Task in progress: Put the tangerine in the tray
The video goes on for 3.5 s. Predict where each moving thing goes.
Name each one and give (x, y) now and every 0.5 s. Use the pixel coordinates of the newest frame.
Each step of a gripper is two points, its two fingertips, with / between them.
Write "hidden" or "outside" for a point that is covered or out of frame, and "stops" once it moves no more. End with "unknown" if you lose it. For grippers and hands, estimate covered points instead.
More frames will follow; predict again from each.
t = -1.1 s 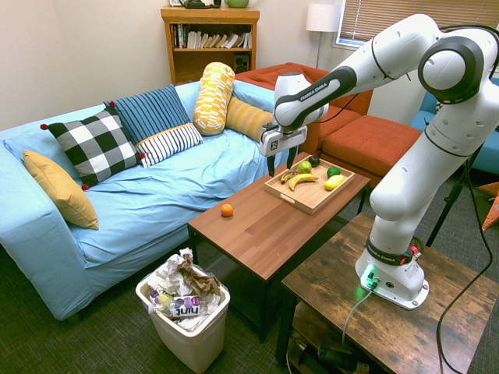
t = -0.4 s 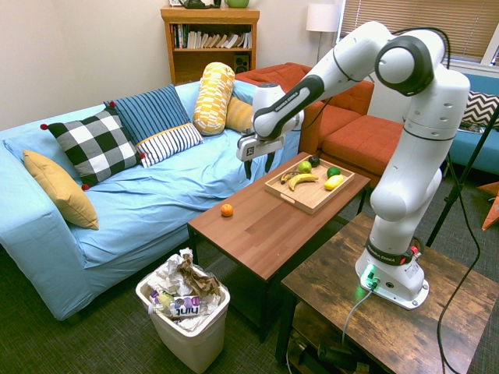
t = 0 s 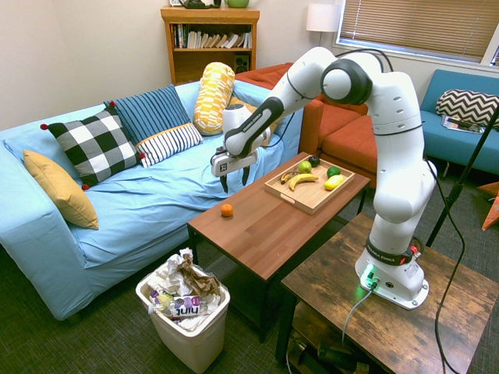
orange tangerine: (227, 210) (227, 210) (227, 210) (235, 197) (242, 183) (262, 170) (302, 174) (310, 187)
robot gripper: (226, 192)/(244, 185) (219, 206)/(237, 199) (221, 217)/(238, 210) (229, 202)/(244, 196) (237, 187)/(250, 182) (257, 172)/(267, 169) (296, 175)/(307, 175) (305, 188)/(315, 188)

